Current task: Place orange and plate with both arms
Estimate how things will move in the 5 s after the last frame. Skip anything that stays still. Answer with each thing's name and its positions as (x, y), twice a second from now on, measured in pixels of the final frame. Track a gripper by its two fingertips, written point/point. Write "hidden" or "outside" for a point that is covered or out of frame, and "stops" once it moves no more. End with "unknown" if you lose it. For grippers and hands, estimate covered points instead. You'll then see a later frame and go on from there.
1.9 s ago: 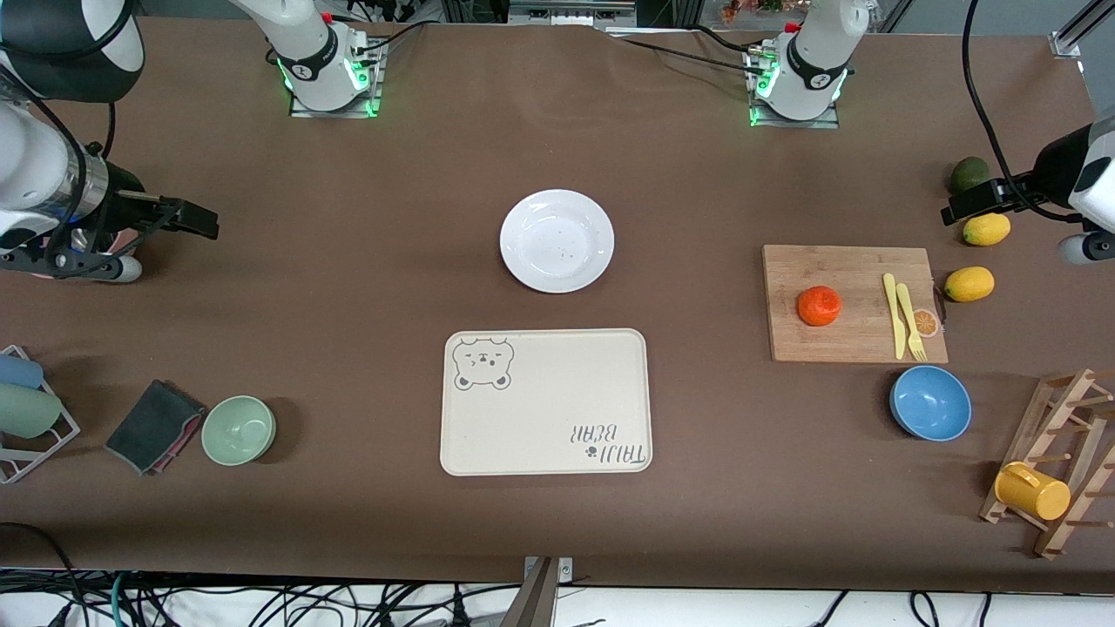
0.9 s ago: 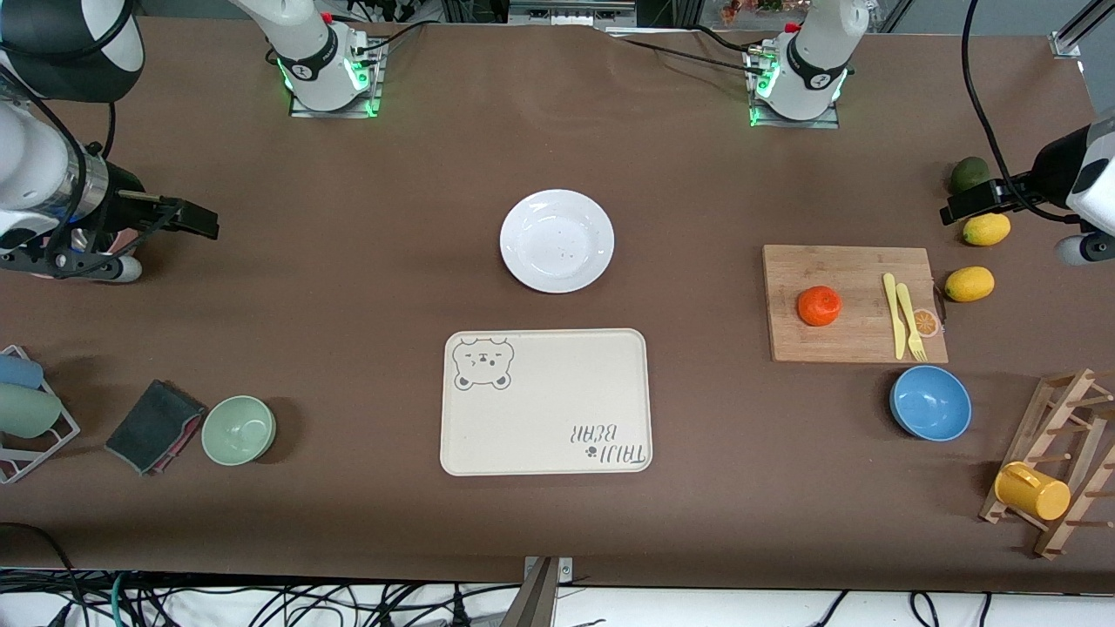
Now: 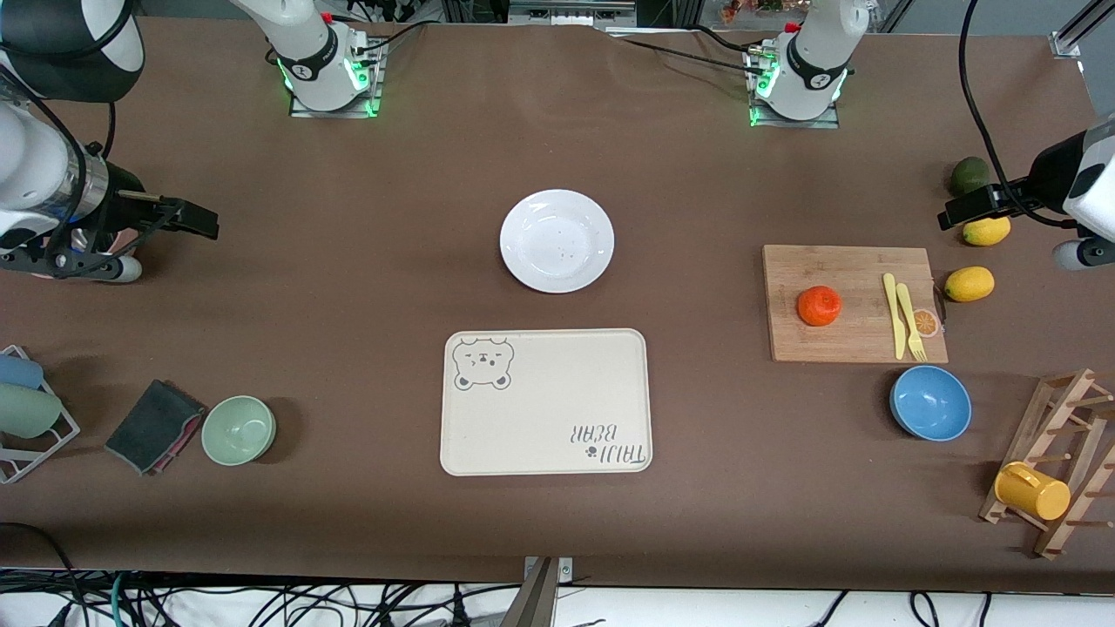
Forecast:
orange: (819, 307) (819, 307) (819, 307) (819, 307) (817, 307) (814, 307) (739, 292) (658, 276) hidden hidden hidden
robot's left gripper: (943, 221)/(1004, 209) (885, 253)/(943, 247) (836, 272)/(886, 265) (808, 295)/(852, 288) (790, 307)/(832, 300) (793, 307)/(825, 302) (780, 313)/(814, 310) (642, 273)/(678, 273) (535, 233)/(570, 234) (541, 240)/(574, 239) (537, 240)/(581, 235)

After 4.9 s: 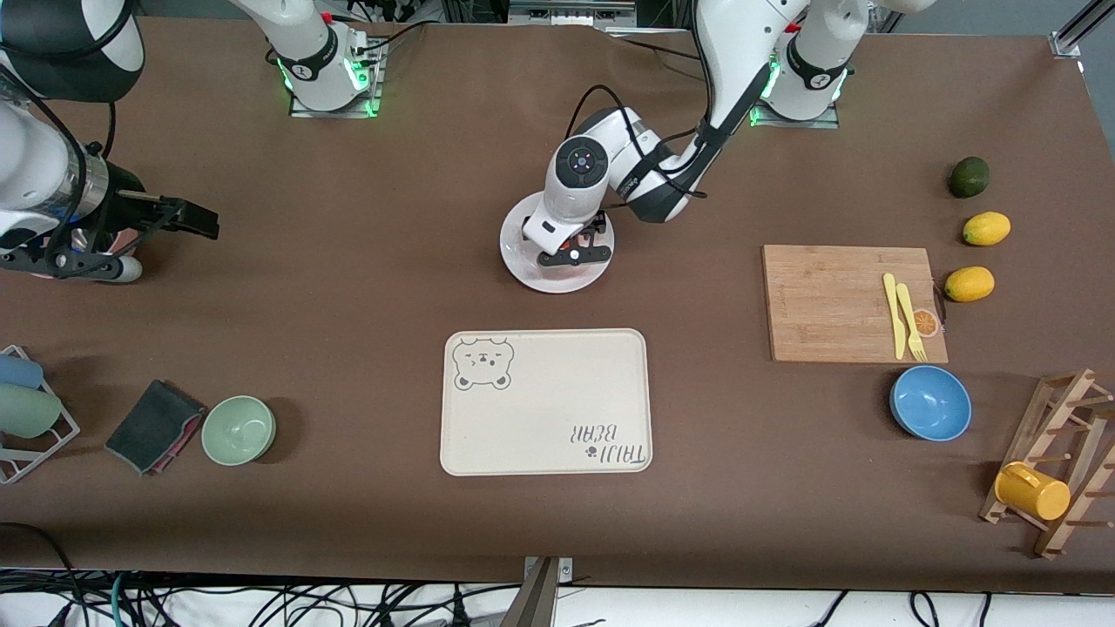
orange: hidden (561, 244) (561, 244) (561, 244) (561, 244) (561, 244) (561, 244) (561, 244) (563, 246) (566, 276) (556, 347)
white plate: (557, 240) (557, 240) (557, 240) (557, 240) (557, 240) (557, 240) (557, 240) (557, 240) (559, 243) (561, 273) (550, 343)
robot's left gripper: (535, 238)/(579, 235) (604, 280)/(652, 270) (814, 261)/(870, 252) (923, 221)/(978, 207) (909, 219)/(965, 207) (907, 217)/(962, 204) (904, 215)/(960, 203) (902, 210)/(958, 197) (898, 213)/(954, 200) stops
robot's right gripper: (150, 225)/(213, 232) (150, 225)/(213, 232) (225, 232)/(277, 235) (324, 240)/(365, 239) (400, 220)/(436, 219) (452, 224)/(481, 222) (482, 234)/(508, 230) (500, 238)/(526, 232) (516, 243)/(522, 240) (515, 265)/(517, 264) (503, 330)/(504, 329)

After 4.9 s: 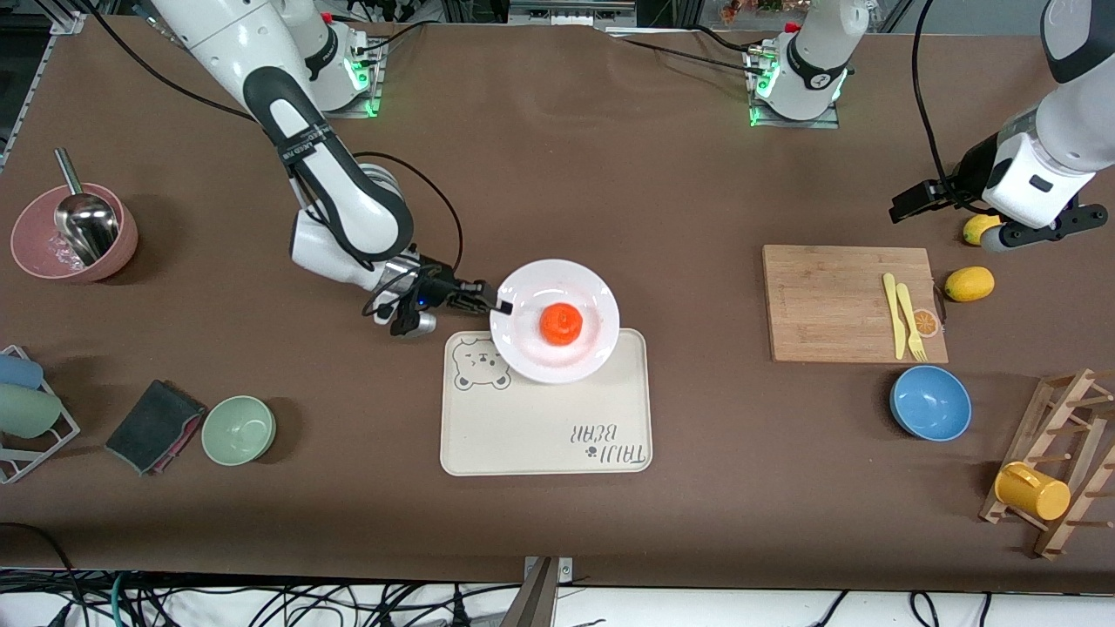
orange: (561, 324) (548, 398) (553, 424) stops
white plate: (554, 320) (543, 393) (547, 420) stops
robot's right gripper: (508, 310)/(510, 309) (498, 384)/(500, 385) (500, 401)/(506, 402) (471, 411)/(500, 403) (373, 386)/(410, 368) (283, 325)/(331, 310) (185, 248)/(242, 238) (135, 219)/(199, 218) (132, 218)/(196, 216) stops

